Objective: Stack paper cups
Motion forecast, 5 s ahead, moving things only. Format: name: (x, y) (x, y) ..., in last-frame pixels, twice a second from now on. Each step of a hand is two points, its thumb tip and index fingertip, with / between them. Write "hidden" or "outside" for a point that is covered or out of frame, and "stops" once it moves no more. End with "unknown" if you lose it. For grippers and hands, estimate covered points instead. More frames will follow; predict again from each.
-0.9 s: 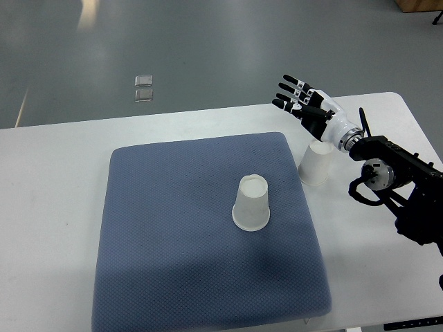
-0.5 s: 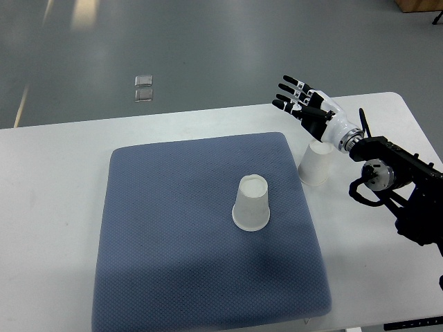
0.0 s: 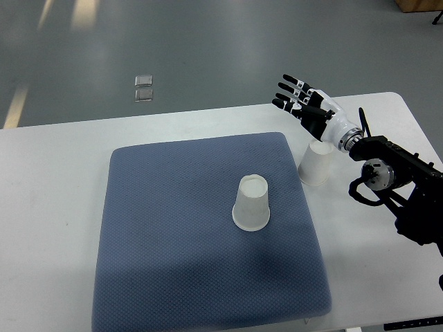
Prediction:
white paper cup: (316, 163) (316, 163) (316, 163) (316, 163) (316, 163) (316, 163) (316, 163) (316, 163) (316, 163) (311, 134) (289, 115)
black and white robot hand: (291, 111)/(284, 77) (298, 108)/(289, 73) (305, 105)/(295, 69) (310, 117)/(299, 78) (316, 133)/(302, 91) (324, 150)/(306, 109) (327, 160)/(306, 122) (325, 165)/(305, 133) (325, 167)/(307, 141) (321, 136)/(304, 112) (301, 114)/(280, 90)

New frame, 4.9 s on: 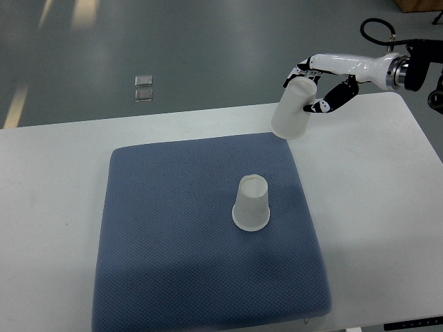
white paper cup: (293, 109) (276, 136) (262, 152) (256, 162) (256, 168) (257, 174) (258, 184) (252, 199) stops
black and white robot hand: (305, 109)/(284, 84) (289, 133)/(263, 111) (276, 148)/(249, 126) (270, 158)/(244, 137) (270, 164)/(243, 143) (274, 172)/(245, 150) (282, 183)/(247, 158) (287, 183)/(249, 156) (282, 111)/(272, 77) (276, 90)/(282, 59) (266, 107)/(275, 80)

